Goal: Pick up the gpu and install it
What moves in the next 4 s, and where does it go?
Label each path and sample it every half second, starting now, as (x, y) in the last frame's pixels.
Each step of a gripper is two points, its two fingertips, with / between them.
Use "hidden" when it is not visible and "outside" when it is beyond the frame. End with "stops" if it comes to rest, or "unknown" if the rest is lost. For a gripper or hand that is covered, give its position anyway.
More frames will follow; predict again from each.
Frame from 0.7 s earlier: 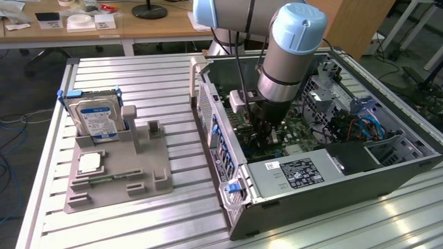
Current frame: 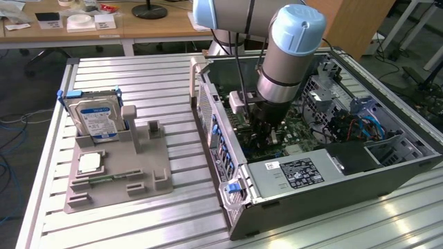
black robot gripper: (261, 145)/(260, 141) (261, 145)/(260, 141) (261, 143)/(260, 139) (262, 140)/(260, 134) (263, 137)/(259, 128) (264, 133)/(259, 123) (263, 130)/(260, 123) stops

